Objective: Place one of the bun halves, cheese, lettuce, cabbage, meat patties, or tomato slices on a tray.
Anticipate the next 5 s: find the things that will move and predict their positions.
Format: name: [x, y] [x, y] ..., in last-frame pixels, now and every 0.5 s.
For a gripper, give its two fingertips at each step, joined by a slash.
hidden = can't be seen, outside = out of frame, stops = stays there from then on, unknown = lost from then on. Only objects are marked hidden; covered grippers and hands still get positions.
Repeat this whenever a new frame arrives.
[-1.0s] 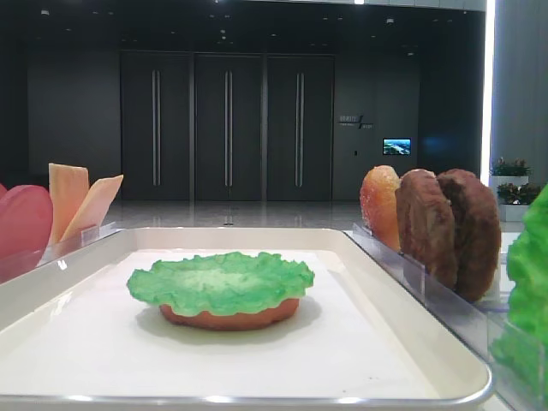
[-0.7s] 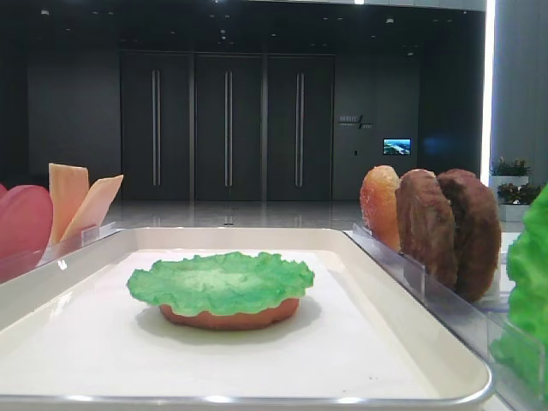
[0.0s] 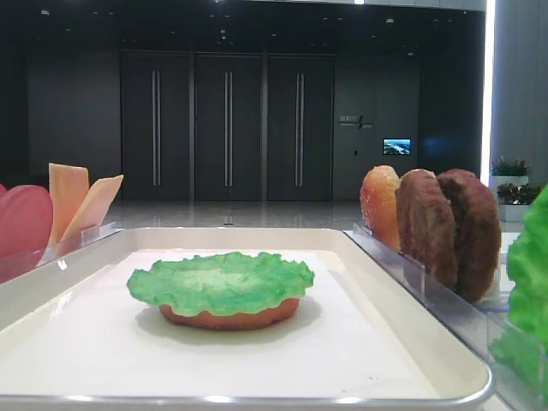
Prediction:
red tomato slice: [19, 233] [19, 233] [19, 233] [19, 233] [19, 233] [21, 227] [24, 213] [57, 197] [205, 171] [264, 196] [267, 219]
black robot gripper: outside outside outside outside [0, 114]/[88, 112] [4, 144]/[86, 143] [14, 163]/[61, 162] [49, 173]/[68, 172] [185, 154]/[202, 144] [238, 181]/[257, 167] [240, 202]/[259, 188]

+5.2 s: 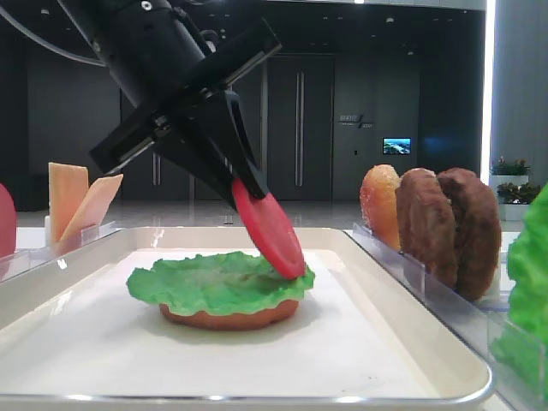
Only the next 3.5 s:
red tomato slice: [268, 229] [248, 250] [232, 270] stops
black robot gripper: [241, 211]/[260, 196] [171, 196]/[221, 172] [68, 132]/[127, 115] [0, 67]/[43, 65] outside outside outside outside

